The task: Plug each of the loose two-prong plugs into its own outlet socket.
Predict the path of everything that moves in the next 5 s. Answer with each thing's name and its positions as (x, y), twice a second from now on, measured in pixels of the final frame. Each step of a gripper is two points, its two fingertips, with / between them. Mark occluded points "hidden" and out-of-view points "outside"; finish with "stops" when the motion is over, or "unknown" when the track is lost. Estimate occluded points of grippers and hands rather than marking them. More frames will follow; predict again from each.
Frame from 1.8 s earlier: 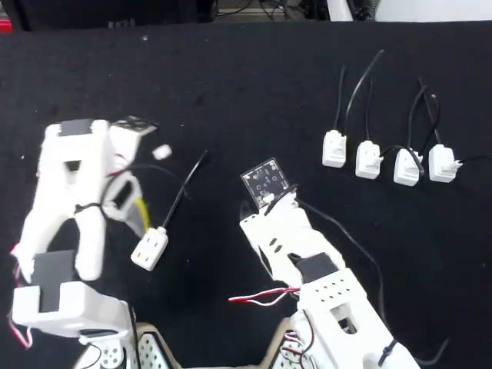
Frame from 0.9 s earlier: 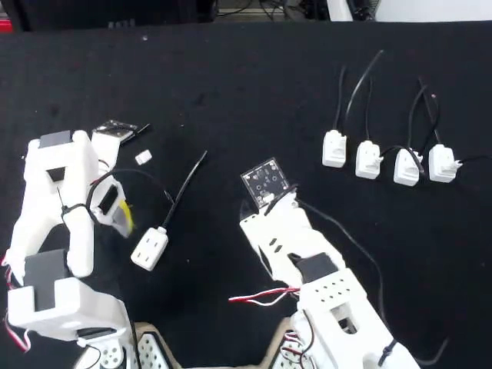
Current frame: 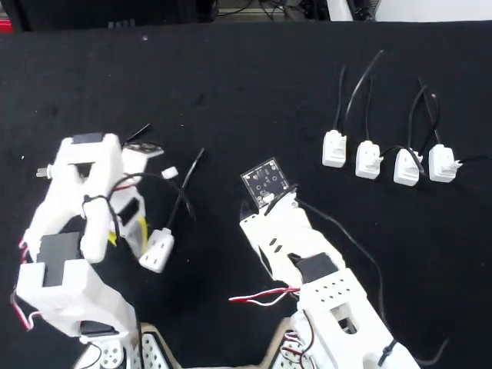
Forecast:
white outlet socket with black cord: (157, 251) (184, 254) (181, 255) (179, 255) (177, 254) (178, 254) (193, 236) (204, 222) stops
left gripper: (139, 258)/(126, 254) (168, 263)/(159, 259) (173, 224)/(166, 220) (162, 219)/(152, 217) (149, 224)/(136, 223) (160, 260)/(149, 256) (193, 253)/(182, 250) (208, 223)/(193, 222) (178, 205)/(161, 206) (154, 204)/(135, 205) (135, 195)/(112, 200)
right gripper: (244, 202)/(248, 201) (257, 191)/(261, 189) (257, 191)/(261, 189) (255, 191)/(260, 190) (254, 191)/(259, 190) (273, 186)/(278, 185) (285, 182)/(290, 181) stops

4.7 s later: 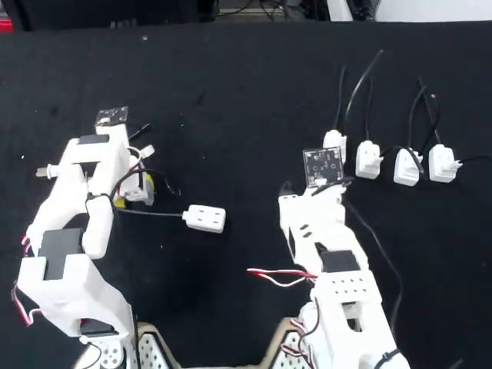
white two-prong plug with black cord: (56, 171) (54, 169) (53, 167) (51, 166) (51, 165) (51, 165) (42, 160) (48, 154) (82, 159) hidden hidden
left gripper: (151, 205)/(131, 207) (125, 188)/(100, 196) (99, 171)/(69, 184) (81, 162)/(49, 177) (76, 166)/(46, 175) (70, 169)/(43, 173) (53, 166)/(40, 168) (60, 157)/(47, 161) (107, 178)/(95, 178) (163, 226)/(152, 223) (138, 220)/(126, 216)
right gripper: (285, 182)/(290, 181) (285, 182)/(290, 181) (285, 182)/(290, 181) (285, 182)/(290, 181) (285, 182)/(290, 181) (285, 182)/(290, 181) (285, 182)/(290, 181) (286, 182)/(290, 181) (291, 184)/(296, 183) (302, 208)/(307, 206) (262, 235)/(265, 231)

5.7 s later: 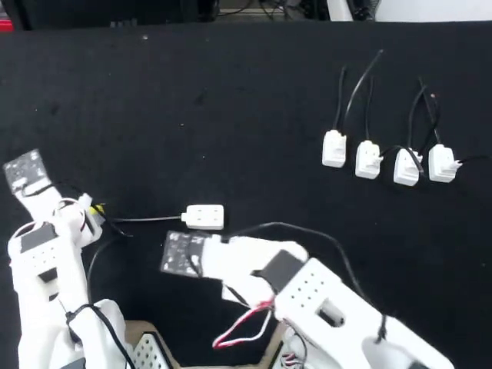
white two-prong plug with black cord: (82, 203) (81, 204) (80, 204) (93, 202) (141, 195) (133, 207) (144, 222) (152, 231) (148, 231) hidden hidden
left gripper: (103, 211)/(89, 205) (101, 211)/(87, 205) (101, 211)/(87, 205) (112, 208)/(99, 203) (157, 199)/(144, 194) (152, 199)/(135, 198) (167, 198)/(132, 203) (175, 203)/(131, 200) (160, 200)/(115, 199) (104, 180)/(66, 201) (102, 179)/(65, 201)
right gripper: (206, 272)/(206, 266) (202, 271)/(202, 258) (200, 255)/(202, 239) (202, 214)/(213, 197) (208, 198)/(228, 185) (183, 216)/(203, 198) (171, 241)/(188, 217) (183, 250)/(196, 228) (187, 250)/(195, 238) (198, 250)/(207, 239) (199, 248)/(208, 238)

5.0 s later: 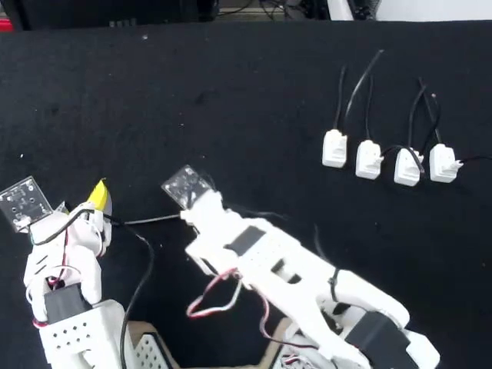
left gripper: (102, 179)/(65, 201) (102, 179)/(65, 201) (102, 179)/(65, 201) (102, 179)/(65, 201) (102, 179)/(65, 201) (102, 179)/(65, 201) (102, 179)/(65, 201) (102, 179)/(65, 201) (102, 179)/(65, 201) (121, 182)/(83, 199) (169, 189)/(128, 193)
right gripper: (199, 248)/(208, 238) (194, 256)/(204, 246) (206, 255)/(214, 244) (219, 261)/(225, 248) (225, 257)/(231, 245) (230, 254)/(236, 242) (225, 251)/(232, 240) (217, 250)/(225, 239) (217, 250)/(226, 239) (212, 245)/(220, 234) (193, 230)/(202, 221)

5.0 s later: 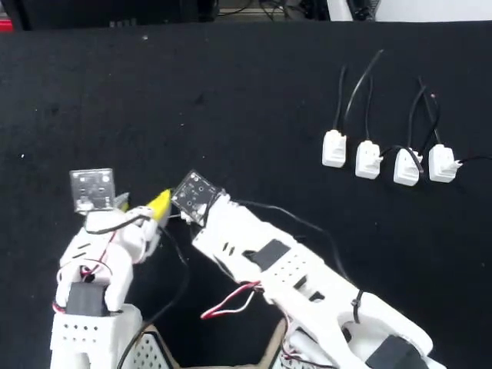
left gripper: (169, 189)/(128, 193) (193, 205)/(151, 200) (192, 201)/(150, 197) (194, 201)/(152, 196) (193, 203)/(153, 197) (166, 193)/(124, 194) (131, 182)/(92, 195) (117, 178)/(80, 197) stops
right gripper: (193, 230)/(202, 221) (186, 239)/(195, 229) (190, 241)/(200, 231) (193, 242)/(202, 232) (194, 243)/(204, 233) (206, 231)/(216, 222) (213, 217)/(225, 211) (211, 210)/(225, 205) (209, 206)/(224, 202) (209, 202)/(223, 198) (208, 198)/(223, 195)

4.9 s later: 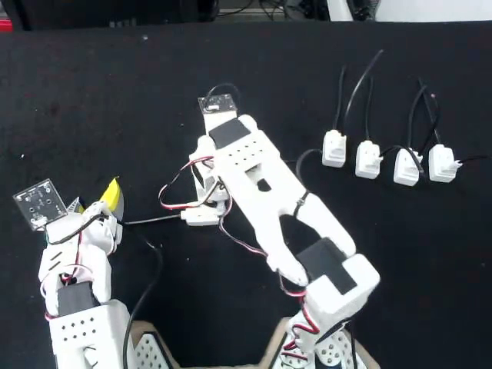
white outlet socket with black cord: (202, 213) (202, 212) (201, 211) (199, 213) (196, 215) (191, 219) (197, 226) (193, 231) (254, 176) (311, 142) (311, 146)
white two-prong plug with black cord: (215, 195) (214, 194) (214, 195) (211, 199) (208, 203) (201, 208) (201, 219) (197, 224) (258, 171) (316, 140) (316, 144)
left gripper: (115, 178)/(78, 197) (115, 178)/(78, 197) (115, 178)/(78, 197) (115, 178)/(78, 197) (115, 178)/(78, 197) (115, 178)/(78, 197) (95, 180)/(60, 203) (91, 180)/(56, 204) stops
right gripper: (208, 198)/(223, 195) (207, 197)/(222, 194) (207, 198)/(222, 195) (204, 202)/(219, 198) (201, 206)/(214, 201) (195, 213)/(208, 204) (199, 226)/(205, 213) (196, 231)/(200, 218) (254, 176)/(263, 168) (309, 141)/(324, 139) (309, 145)/(324, 143)

